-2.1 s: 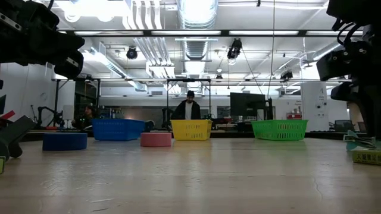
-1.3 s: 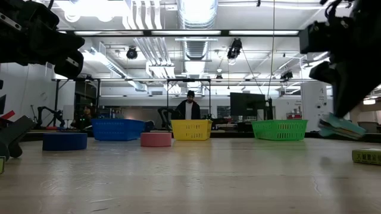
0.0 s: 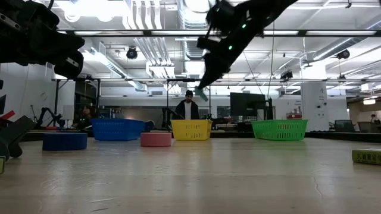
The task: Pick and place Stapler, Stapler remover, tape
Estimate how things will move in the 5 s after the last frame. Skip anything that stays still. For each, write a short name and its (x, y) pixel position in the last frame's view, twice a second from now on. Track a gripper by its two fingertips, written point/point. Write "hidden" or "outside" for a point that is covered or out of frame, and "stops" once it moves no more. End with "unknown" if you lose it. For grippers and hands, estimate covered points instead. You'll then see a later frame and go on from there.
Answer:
teal staple remover: (201, 94) (198, 116) (195, 120) hidden hidden hidden hidden hidden hidden hidden hidden
robot's right gripper: (200, 87)/(200, 87) (197, 114)/(197, 114) (196, 114)/(196, 114) (195, 111)/(198, 110) (204, 102)/(206, 105) (222, 80)/(222, 84) (255, 63)/(252, 69) (269, 75)/(266, 79) (277, 71)/(274, 76) (312, 90)/(308, 104) outside

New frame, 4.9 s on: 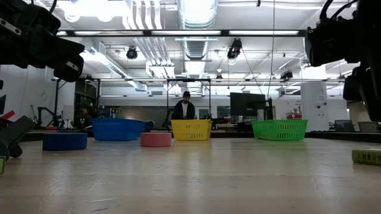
robot's left gripper: (81, 55)/(80, 55) (81, 55)/(80, 55) (80, 55)/(80, 55) (81, 55)/(80, 55) (81, 55)/(80, 55) (80, 55)/(80, 55) (80, 55)/(80, 55) (80, 55)/(80, 55) (88, 5)/(88, 5) (110, 21)/(110, 20) (151, 55)/(156, 47)
robot's right gripper: outside/(380, 118) (349, 90)/(344, 108) (306, 93)/(302, 102) (285, 45)/(285, 45) (300, 14)/(300, 14) outside (321, 12)/(321, 12) (319, 18)/(319, 18) (326, 38)/(326, 38) (328, 46)/(328, 46) (328, 46)/(328, 46)

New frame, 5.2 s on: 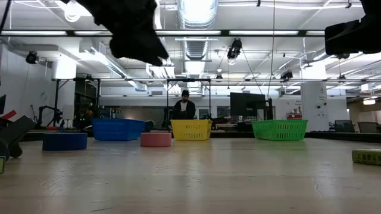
pink tape roll: (156, 140) (156, 140) (156, 140) (160, 136) (196, 101) (217, 74) (231, 61) (241, 62) (249, 55) (249, 46) (246, 46)
robot's left gripper: (163, 64)/(169, 58) (165, 112)/(169, 112) (160, 133)/(163, 137) (166, 133)/(167, 134) (201, 97)/(203, 98) (226, 57)/(228, 56) (233, 57)/(236, 56) (242, 59)/(244, 58) (249, 50)/(251, 49) (250, 36)/(252, 36) (248, 39)/(249, 40)
robot's right gripper: (328, 46)/(328, 46) (328, 46)/(328, 46) (328, 46)/(328, 46) (328, 46)/(328, 46) (328, 46)/(328, 46) (328, 46)/(328, 46) (328, 46)/(328, 46) (328, 46)/(328, 46) outside (305, 8)/(304, 9) (276, 28)/(273, 48)

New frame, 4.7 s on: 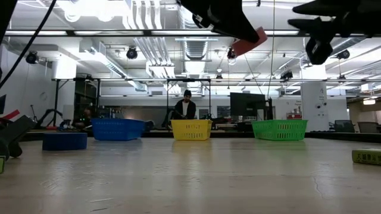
pink tape roll: (249, 42) (244, 48) (241, 50) (246, 61) (253, 74) (258, 90) (263, 108) (267, 122) stops
robot's left gripper: (250, 37)/(252, 37) (244, 44)/(246, 45) (242, 46)/(243, 47) (240, 45)/(243, 47) (237, 43)/(243, 45) (244, 41)/(254, 38) (243, 47)/(252, 45) (243, 47)/(252, 44) (242, 50)/(251, 48) (175, 81)/(181, 83) (109, 102)/(113, 104)
robot's right gripper: (292, 13)/(289, 21) (266, 32)/(264, 54) (246, 35)/(246, 57) (242, 43)/(242, 53) (250, 66)/(252, 71) (260, 89)/(264, 92) (261, 107)/(266, 110) (262, 121)/(267, 123) (263, 104)/(271, 106) (264, 96)/(271, 100) (261, 81)/(266, 88)

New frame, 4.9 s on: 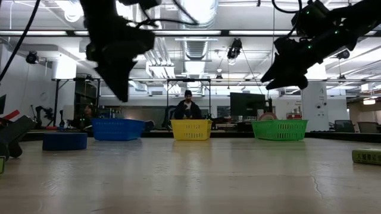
blue tape roll: (65, 141) (65, 141) (64, 141) (66, 141) (91, 132) (155, 90) (207, 36) (219, 25) (223, 28) (222, 30) (222, 31)
robot's left gripper: (120, 97)/(124, 98) (85, 126)/(90, 124) (82, 126)/(88, 124) (73, 145)/(77, 146) (90, 142)/(91, 142) (177, 84)/(179, 82) (218, 14)/(219, 9) (229, 13)/(230, 8) (231, 19)/(231, 14) stops
robot's right gripper: (262, 83)/(266, 89) (261, 80)/(265, 87) (260, 80)/(265, 87) (261, 80)/(265, 87) (261, 80)/(264, 87) (262, 78)/(262, 86) (259, 56)/(255, 65) (251, 43)/(246, 54) (229, 41)/(224, 52) (222, 37)/(218, 45) (221, 42)/(220, 43)

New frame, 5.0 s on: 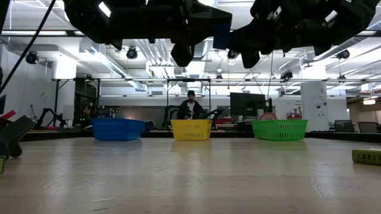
blue tape roll: (222, 31) (240, 48) (257, 66) (274, 83) (275, 101) (275, 118) (276, 127) stops
robot's left gripper: (231, 21)/(231, 16) (227, 39)/(231, 25) (222, 58)/(227, 44) (221, 60)/(227, 46) (221, 60)/(227, 45) (220, 67)/(226, 53) (220, 67)/(226, 52) (219, 68)/(225, 54) (218, 69)/(225, 55) (221, 59)/(228, 45) (225, 50)/(232, 34)
robot's right gripper: (221, 42)/(220, 43) (224, 56)/(224, 57) (248, 70)/(248, 71) (278, 83)/(280, 82) (281, 110)/(282, 109) (280, 120)/(282, 119) (274, 120)/(282, 116) (270, 112)/(279, 112) (285, 92)/(287, 106) (329, 76)/(329, 100) (380, 99)/(374, 124)

